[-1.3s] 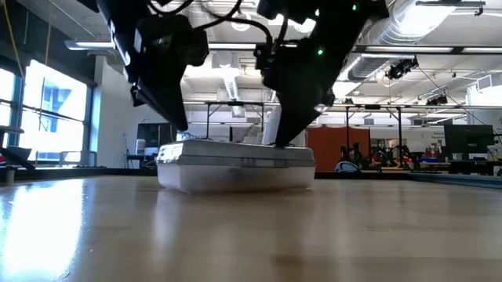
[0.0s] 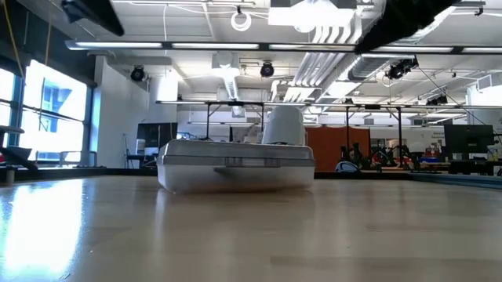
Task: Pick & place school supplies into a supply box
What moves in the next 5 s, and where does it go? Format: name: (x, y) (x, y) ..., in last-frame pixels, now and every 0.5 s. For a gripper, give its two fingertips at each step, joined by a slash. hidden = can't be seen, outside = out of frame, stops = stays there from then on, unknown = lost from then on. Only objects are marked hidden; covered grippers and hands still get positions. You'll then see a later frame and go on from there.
robot's left gripper: (128, 36)/(129, 34) (99, 66)/(98, 65) (95, 32)/(93, 30) (94, 58)/(91, 56) (80, 61)/(76, 60) (85, 41)/(80, 39) stops
robot's right gripper: (353, 50)/(353, 50) (372, 44)/(372, 44) (388, 46)/(388, 46) (385, 58)/(385, 58) stops

